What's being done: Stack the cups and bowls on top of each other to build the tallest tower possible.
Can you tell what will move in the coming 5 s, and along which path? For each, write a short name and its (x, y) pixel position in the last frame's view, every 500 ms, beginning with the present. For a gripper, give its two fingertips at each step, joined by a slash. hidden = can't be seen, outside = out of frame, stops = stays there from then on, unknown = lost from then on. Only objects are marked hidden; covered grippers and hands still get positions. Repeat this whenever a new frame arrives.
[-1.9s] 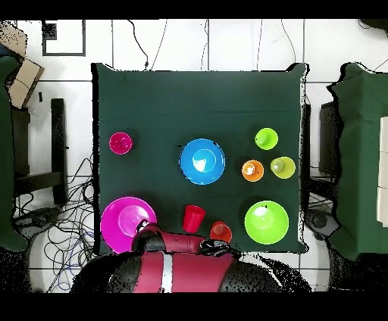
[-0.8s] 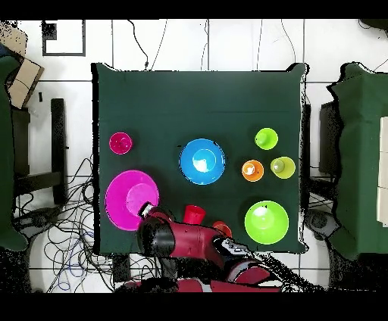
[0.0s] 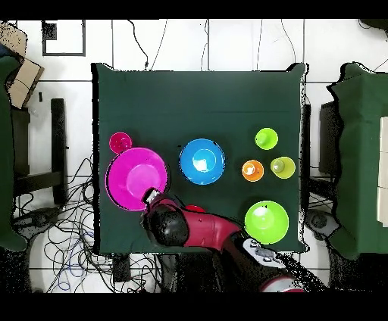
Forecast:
magenta bowl: (137, 179) (133, 166) (130, 154) (133, 160) (149, 159) (160, 152) (170, 147) (182, 145) (186, 154) (196, 156) (202, 161)
gripper: (160, 192)/(160, 192) (158, 178)/(158, 178) (156, 169)/(156, 169) (166, 168)/(166, 168) (178, 175)/(178, 175) (186, 169)/(186, 169) (195, 164)/(195, 164) (204, 164)/(204, 164) (210, 169)/(210, 169) (218, 174)/(218, 174) (224, 178)/(224, 178)

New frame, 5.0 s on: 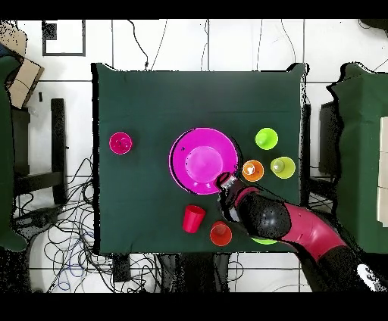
magenta bowl: (203, 161) (201, 162) (196, 168) (195, 169) (195, 169) (198, 170) (200, 171) (200, 169) (203, 165) stops
gripper: (224, 178)/(224, 178) (219, 180)/(219, 180) (214, 185)/(214, 185) (212, 187)/(212, 187) (212, 187)/(212, 187) (216, 187)/(216, 187) (218, 187)/(218, 187) (219, 185)/(219, 185) (222, 181)/(222, 181) stops

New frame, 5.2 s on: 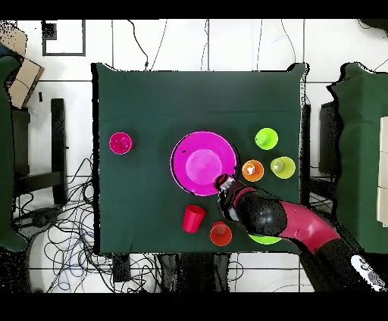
gripper: (223, 180)/(223, 180) (222, 180)/(222, 180) (220, 180)/(220, 180) (222, 182)/(222, 182) (223, 183)/(223, 183) (223, 183)/(223, 183) (221, 183)/(221, 183) (216, 178)/(224, 186) (217, 176)/(225, 184) (221, 173)/(229, 181) (229, 170)/(237, 179)

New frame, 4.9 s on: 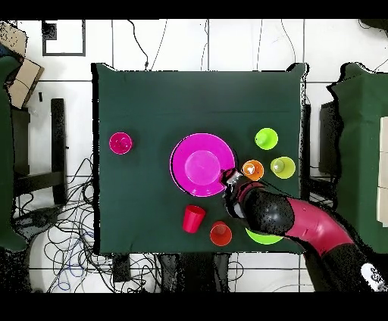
gripper: (227, 171)/(235, 179) (235, 169)/(243, 178) (240, 164)/(248, 173) (250, 157)/(257, 166) (260, 151)/(267, 161) (262, 152)/(269, 161) (261, 162)/(268, 171) (262, 171)/(269, 180) (256, 175)/(263, 184) (253, 177)/(260, 186) (255, 183)/(262, 192)

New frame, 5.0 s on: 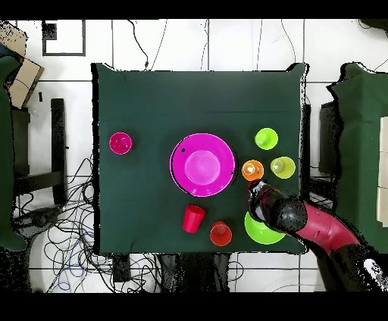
green bowl: (267, 222) (267, 222) (267, 222) (267, 222) (267, 222) (267, 222) (267, 223) (268, 224) (269, 225) (269, 226) (272, 229)
gripper: (255, 183)/(262, 192) (258, 186)/(265, 195) (260, 190)/(267, 199) (257, 194)/(264, 203) (255, 200)/(261, 208) (253, 202)/(260, 210) (254, 204)/(260, 213) (252, 206)/(259, 215) (252, 207)/(258, 216) (252, 207)/(258, 215) (259, 211)/(260, 212)

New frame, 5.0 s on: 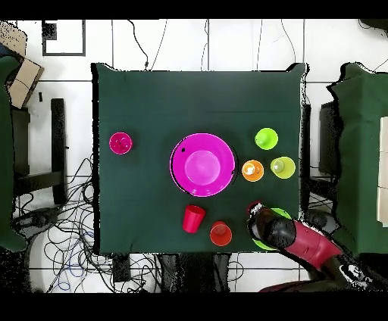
green bowl: (272, 229) (273, 230) (276, 228) (278, 227) (280, 225) (279, 225) (279, 226) (281, 222) (281, 214) (281, 204) (278, 196)
gripper: (259, 211)/(260, 212) (261, 211)/(262, 212) (267, 209)/(267, 209) (269, 207)/(269, 207) (269, 207)/(269, 207) (269, 207)/(269, 207) (269, 208)/(269, 208) (271, 204)/(271, 204) (272, 197)/(272, 197) (273, 186)/(273, 186) (270, 179)/(270, 179)

